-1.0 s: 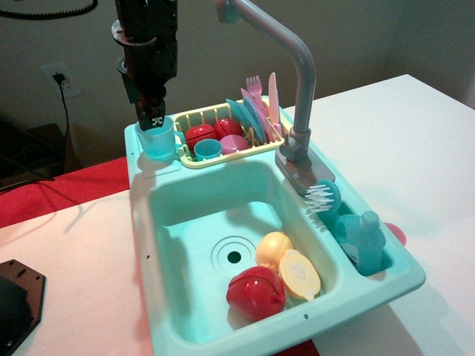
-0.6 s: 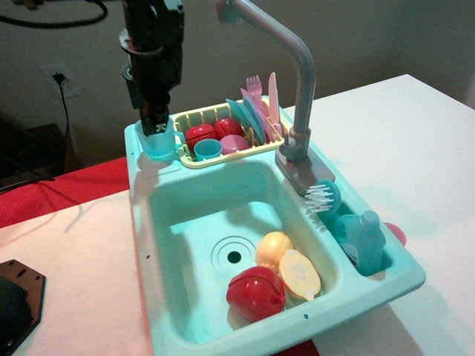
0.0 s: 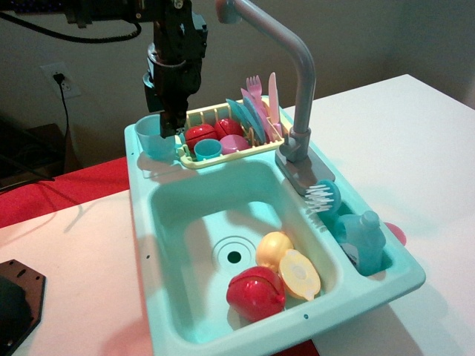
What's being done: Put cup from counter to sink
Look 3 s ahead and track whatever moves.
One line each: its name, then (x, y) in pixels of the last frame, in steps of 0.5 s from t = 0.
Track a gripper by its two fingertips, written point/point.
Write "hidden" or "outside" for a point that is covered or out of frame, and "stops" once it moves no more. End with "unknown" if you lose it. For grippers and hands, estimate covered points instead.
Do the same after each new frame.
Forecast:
translucent blue mug: (157, 137) (157, 135) (159, 132) (171, 125) (189, 116) (203, 175) (207, 198)
black robot gripper: (177, 134)/(164, 136) (178, 141)/(163, 141) (180, 145)/(161, 141) (189, 142)/(170, 135) (205, 136)/(187, 128) (207, 214)/(198, 197) (215, 239)/(207, 220)

